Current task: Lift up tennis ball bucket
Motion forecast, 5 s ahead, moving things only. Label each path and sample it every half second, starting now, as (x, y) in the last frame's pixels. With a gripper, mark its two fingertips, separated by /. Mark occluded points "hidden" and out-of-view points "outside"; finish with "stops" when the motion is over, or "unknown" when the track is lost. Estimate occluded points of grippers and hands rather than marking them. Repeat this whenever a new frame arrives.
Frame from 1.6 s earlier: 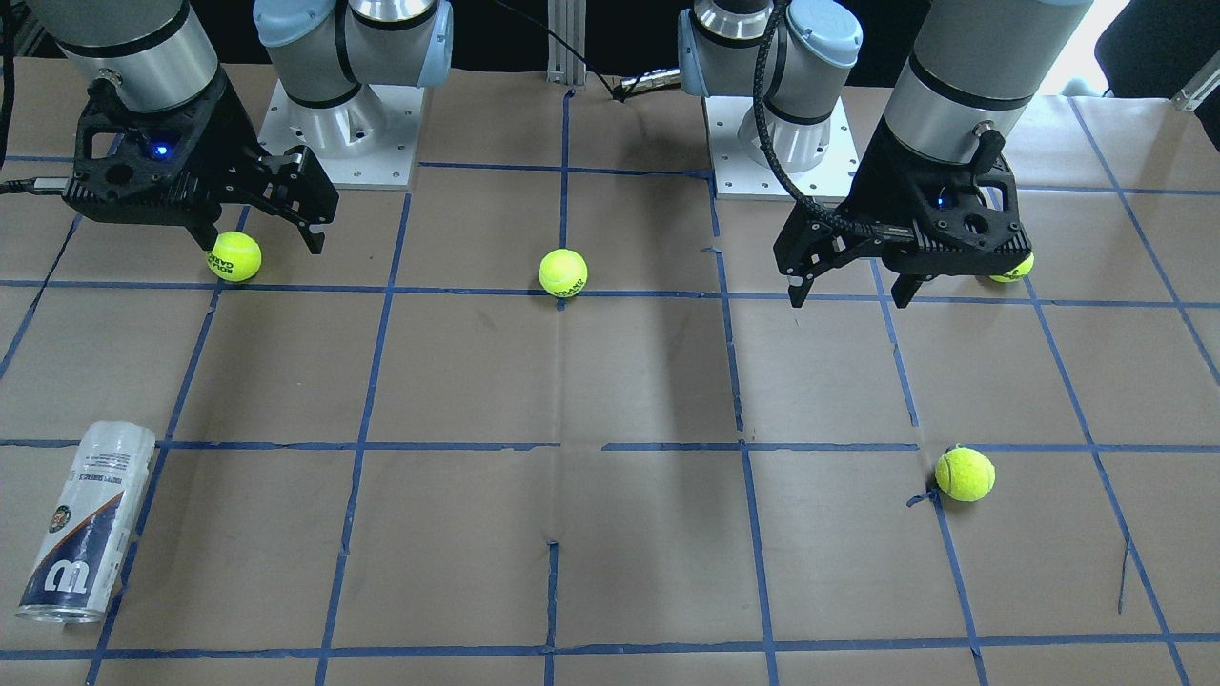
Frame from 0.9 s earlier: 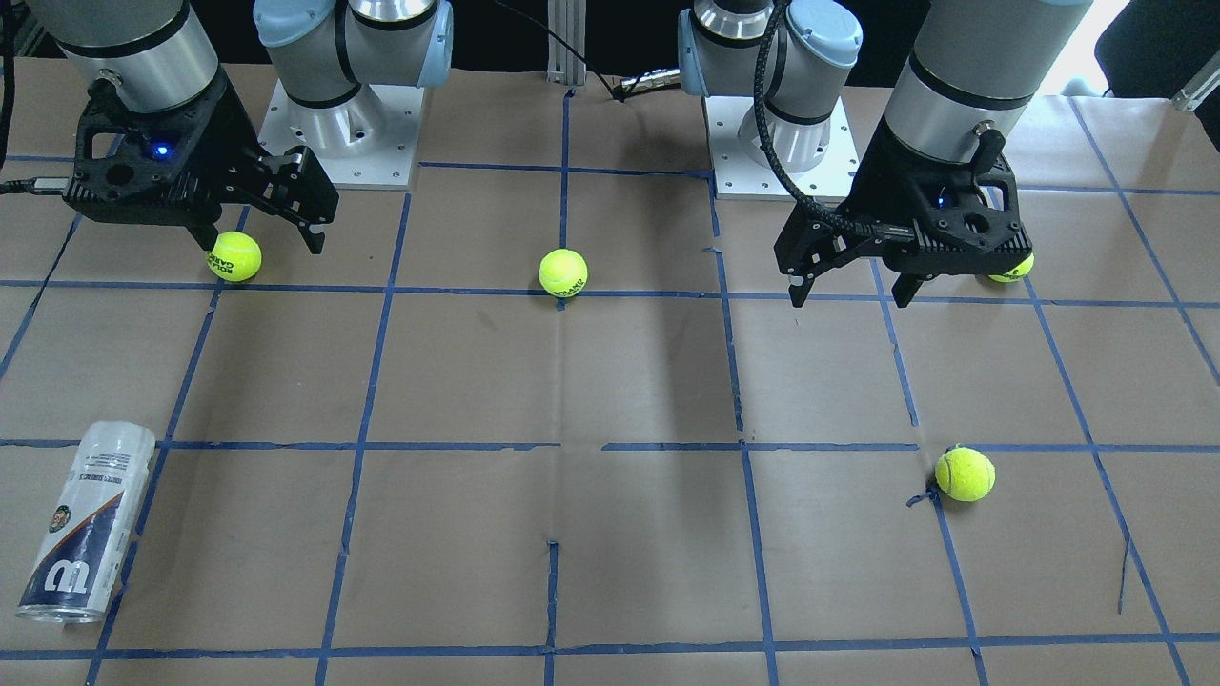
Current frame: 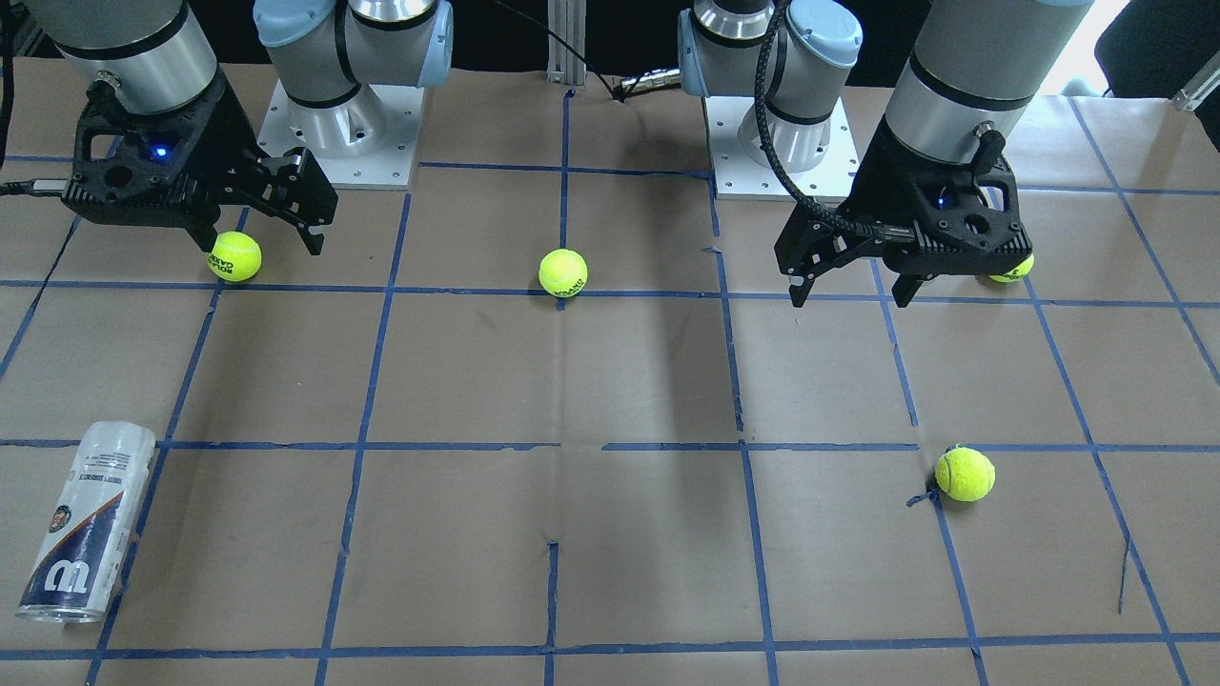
clear tennis ball can: (88, 520) (88, 520) (88, 520) (88, 520) (88, 520) (87, 520) (83, 518) (112, 514) (317, 499) (522, 484) (579, 475)
robot's right gripper: (315, 247)/(217, 244) (312, 249)/(213, 246) (273, 305)/(177, 297) (182, 456)/(93, 445) (123, 525)/(38, 520) (126, 543)/(46, 541) (122, 545)/(56, 544) (113, 541)/(77, 543) (359, 527)/(330, 542) (575, 485)/(558, 507) (626, 456)/(619, 480)

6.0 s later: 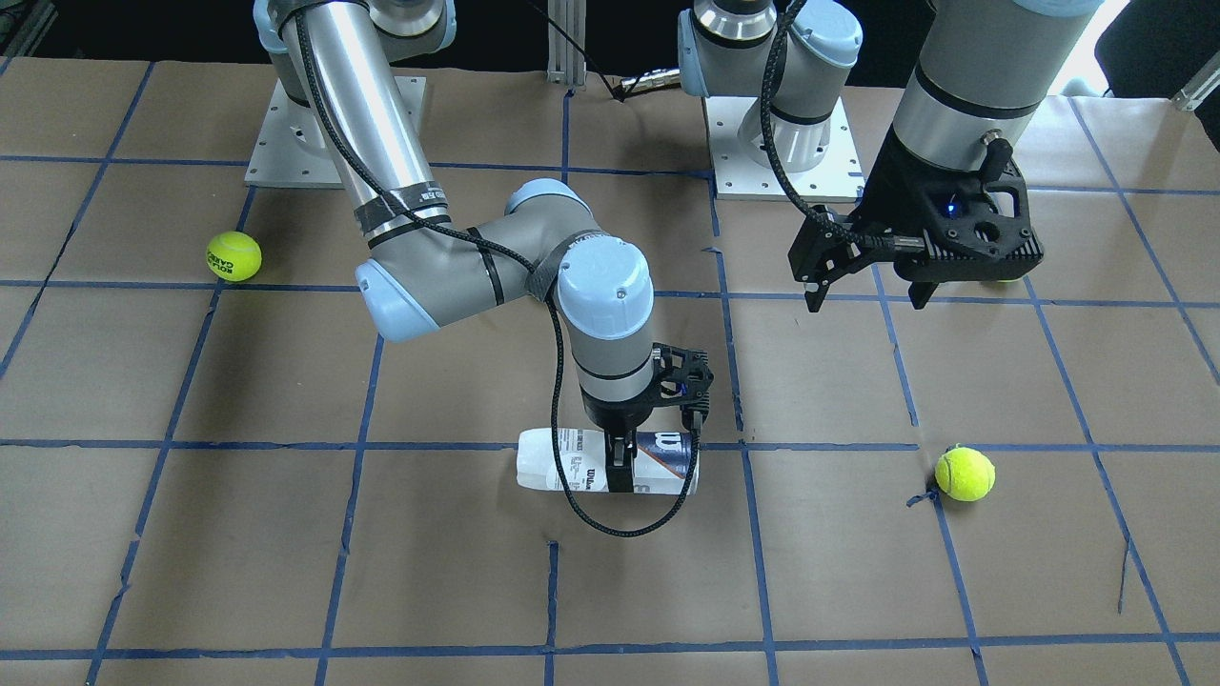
clear tennis ball can: (606, 463) (606, 463) (606, 463) (606, 463) (606, 463) (603, 463) (600, 463) (598, 464) (605, 470) (612, 477) (622, 484)
robot's left gripper: (909, 303)/(815, 306) (904, 310)/(810, 310) (889, 334)/(803, 316) (832, 345)/(771, 314) (787, 388)/(746, 359) (739, 443)/(713, 421) (700, 460)/(678, 441) (677, 459)/(658, 442) (670, 465)/(655, 452) (659, 458)/(657, 457) (671, 473)/(669, 473)
robot's right gripper: (628, 422)/(626, 478) (615, 421)/(607, 487) (475, 381)/(421, 452) (345, 300)/(242, 337) (280, 238)/(175, 233) (292, 229)/(191, 225) (283, 222)/(180, 217) stops

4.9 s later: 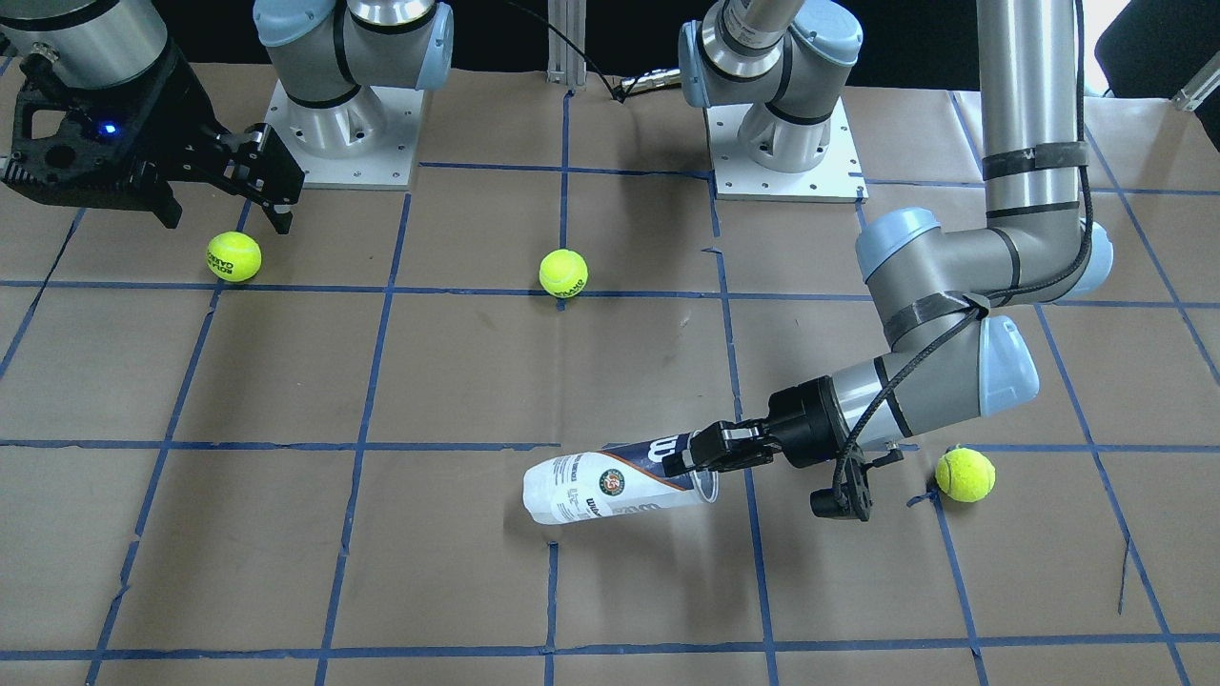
clear tennis ball can: (618, 482) (643, 491) (669, 501) (684, 507) stops
robot's left gripper: (667, 469)/(665, 468) (675, 472)/(672, 472) (686, 468)/(682, 468) (655, 485)/(651, 485) (639, 484)/(634, 484) (656, 482)/(604, 479) (684, 468)/(591, 461) (784, 372)/(684, 373) (852, 297)/(761, 299) (878, 271)/(787, 274) (876, 269)/(786, 271)
robot's right gripper: (283, 224)/(181, 219) (282, 224)/(180, 219) (280, 224)/(177, 219) (279, 225)/(176, 219) (279, 225)/(177, 219) (280, 225)/(179, 219) (281, 225)/(179, 220) (281, 225)/(179, 220) (285, 228)/(183, 223) (294, 240)/(193, 236) (305, 244)/(205, 241)

